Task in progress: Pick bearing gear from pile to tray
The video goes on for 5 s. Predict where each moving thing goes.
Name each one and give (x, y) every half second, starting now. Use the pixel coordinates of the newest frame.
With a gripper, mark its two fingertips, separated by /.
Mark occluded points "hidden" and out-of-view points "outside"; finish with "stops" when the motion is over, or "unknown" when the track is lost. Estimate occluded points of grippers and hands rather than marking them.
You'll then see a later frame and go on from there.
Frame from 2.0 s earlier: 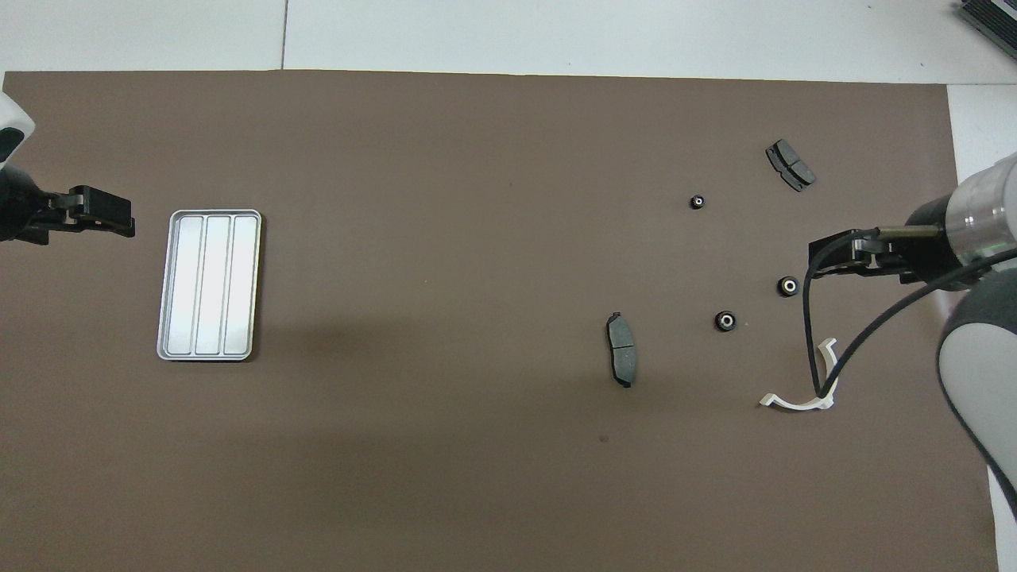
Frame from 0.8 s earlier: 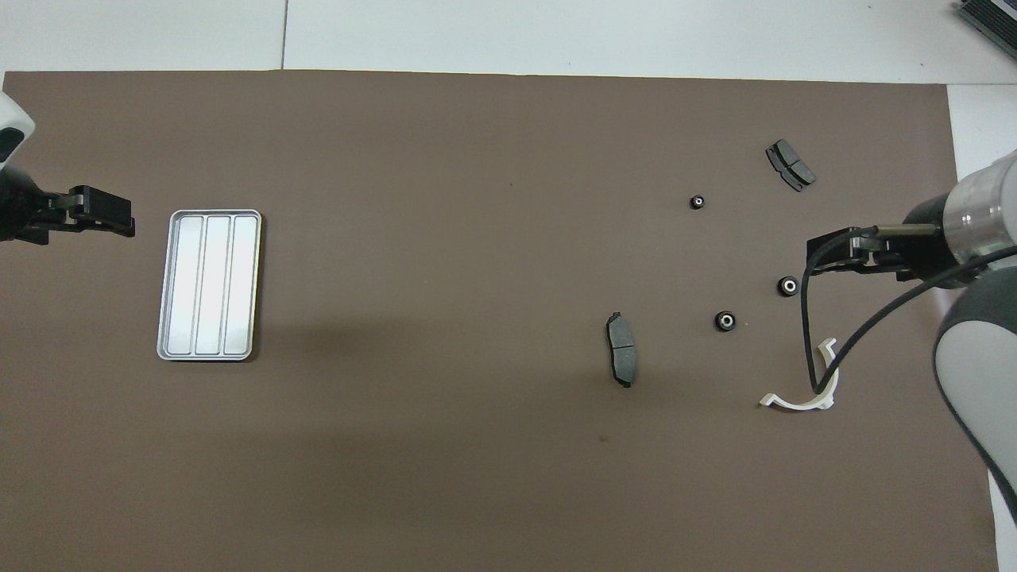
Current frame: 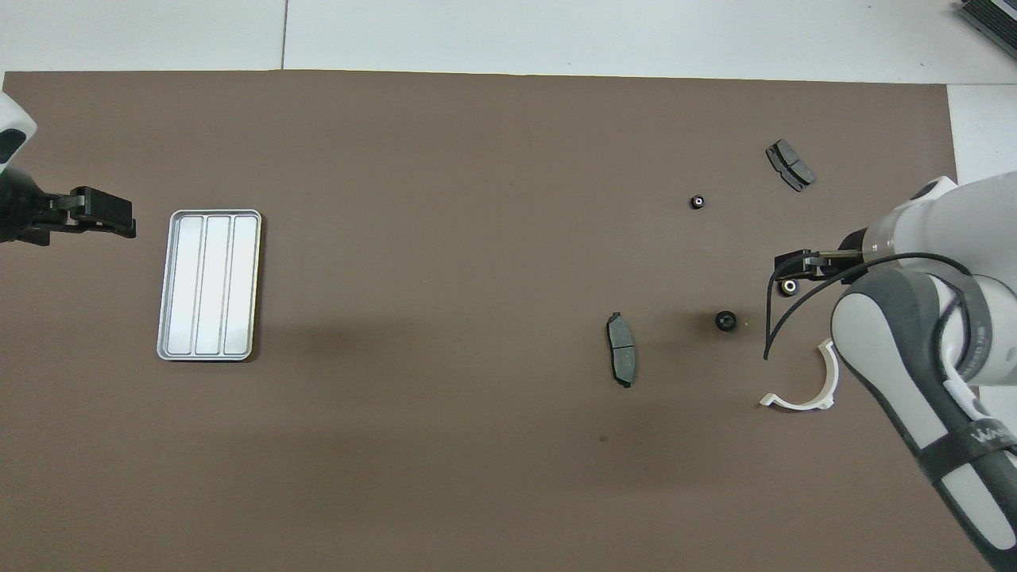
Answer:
black bearing gear: (788, 286) (788, 286) (788, 286) (788, 286) hidden hidden hidden hidden hidden hidden (458, 307)
robot's left gripper: (124, 227)/(41, 234) (126, 228)/(43, 236) (126, 229)/(43, 236) (126, 229)/(44, 237) (126, 229)/(44, 237) (130, 234)/(48, 242) (123, 241)/(73, 246) (106, 246)/(100, 246) (134, 241)/(63, 248) (151, 250)/(72, 257) (312, 242)/(245, 257)
robot's right gripper: (837, 277)/(778, 275) (818, 279)/(763, 278) (810, 289)/(765, 287) (795, 291)/(775, 290) (749, 273)/(729, 272) (638, 268)/(618, 263) (552, 256)/(532, 250) (477, 284)/(456, 279) (467, 308)/(447, 304) (484, 310)/(436, 300) (555, 300)/(497, 286)

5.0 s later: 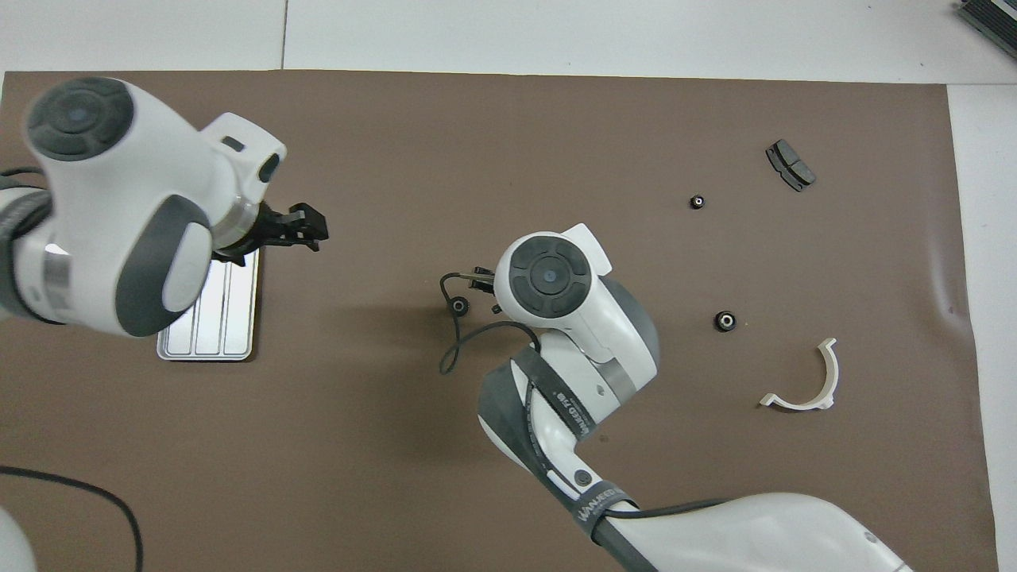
black bearing gear: (458, 307) (458, 307) (458, 307) hidden hidden hidden (353, 235) (215, 246) (210, 257) (211, 280) (211, 280)
robot's left gripper: (305, 241)/(237, 256) (456, 254)/(401, 268) (489, 279)/(440, 285) (488, 298)/(445, 303) (479, 302)/(449, 305) (468, 300)/(448, 303) (354, 230)/(333, 237) (213, 253)/(191, 256) (226, 263)/(182, 265) (252, 249)/(208, 252) (358, 242)/(319, 251)
robot's right gripper: (551, 299)/(494, 286) (663, 324)/(605, 319) (744, 315)/(687, 317) (760, 317)/(705, 319) (744, 322)/(713, 324) (730, 319)/(710, 321) (705, 291)/(684, 290) (608, 286)/(587, 282) (511, 289)/(490, 285) (483, 301)/(462, 297) (500, 298)/(451, 288)

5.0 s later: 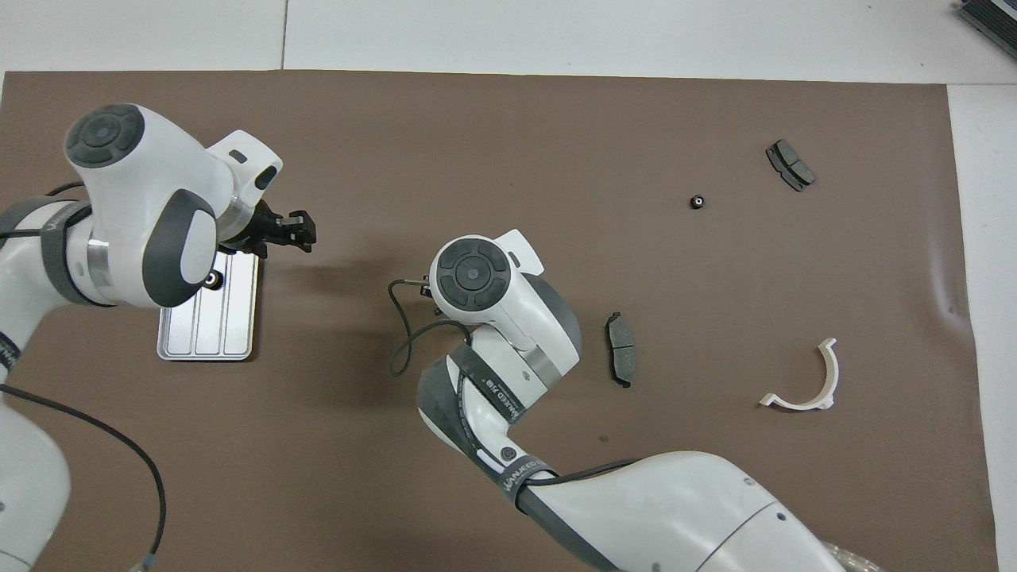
black bearing gear: hidden (469, 297) (469, 297) (469, 297) hidden hidden hidden hidden (204, 255) (175, 285) (194, 298)
robot's left gripper: (356, 243)/(316, 251) (434, 237)/(395, 248) (482, 268)/(443, 275) (487, 286)/(450, 292) (489, 299)/(453, 304) (483, 303)/(457, 306) (479, 302)/(461, 305) (378, 244)/(360, 249) (183, 268)/(163, 271) (194, 312)/(175, 313) (198, 307)/(165, 309)
robot's right gripper: (499, 299)/(451, 289) (588, 260)/(532, 252) (689, 222)/(634, 221) (713, 205)/(663, 205) (710, 198)/(675, 197) (700, 198)/(687, 197) (695, 188)/(681, 188) (605, 218)/(591, 216) (500, 282)/(486, 279) (485, 299)/(472, 297) (491, 304)/(464, 300)

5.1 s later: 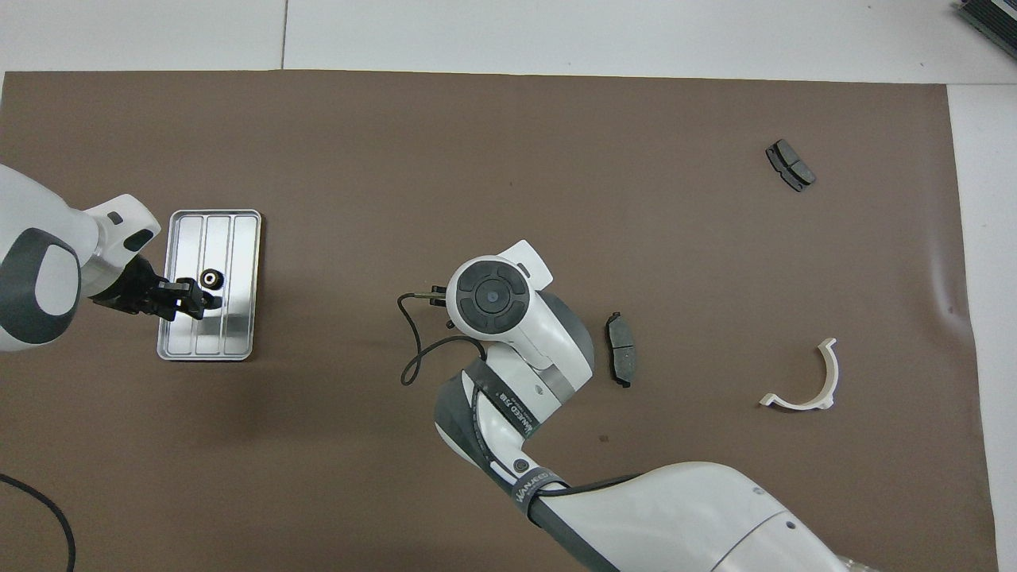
small black bearing gear: hidden (474, 310) (474, 310) (474, 310) (474, 310) hidden hidden hidden hidden (353, 245) (268, 241)
robot's left gripper: (201, 299)/(156, 302) (291, 269)/(244, 276) (433, 277)/(390, 290) (480, 288)/(439, 297) (490, 300)/(451, 301) (494, 309)/(457, 307) (489, 308)/(460, 307) (480, 313)/(467, 312) (465, 300)/(451, 300) (310, 244)/(296, 246) (222, 248)/(208, 249)
robot's right gripper: (499, 298)/(461, 292) (614, 244)/(553, 228) (769, 228)/(697, 210) (885, 243)/(803, 227) (910, 261)/(826, 248) (907, 266)/(823, 254) stops

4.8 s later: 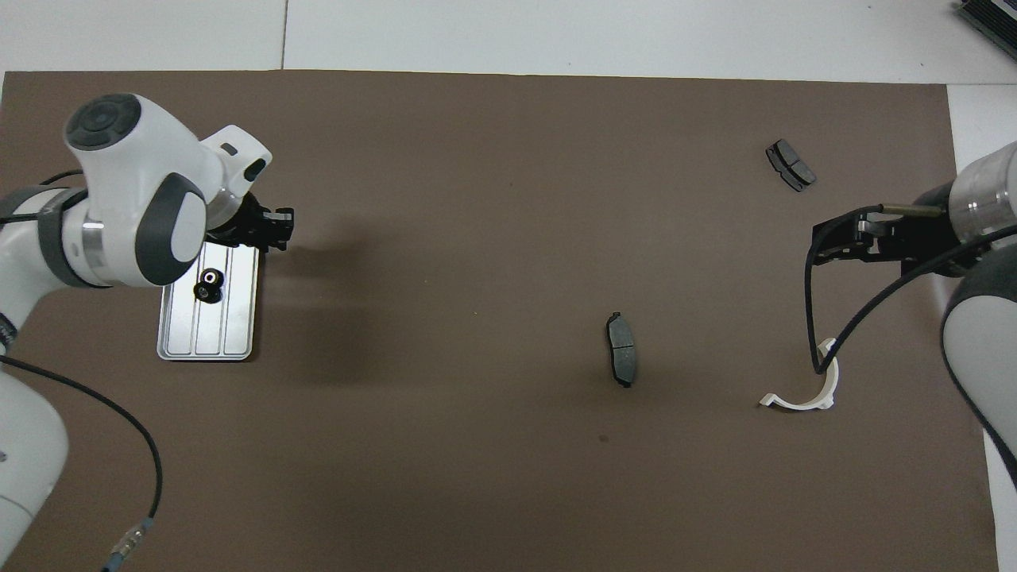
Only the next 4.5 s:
small black bearing gear: (278, 238) (247, 246) (235, 251) stops
robot's left gripper: (222, 245)/(208, 246) (236, 248)/(203, 250) (227, 270)/(213, 271) (209, 295)/(208, 295) (181, 297)/(180, 297) (143, 237)/(124, 238) (131, 222)/(55, 222) (97, 237)/(12, 236) (110, 241)/(25, 238) unknown

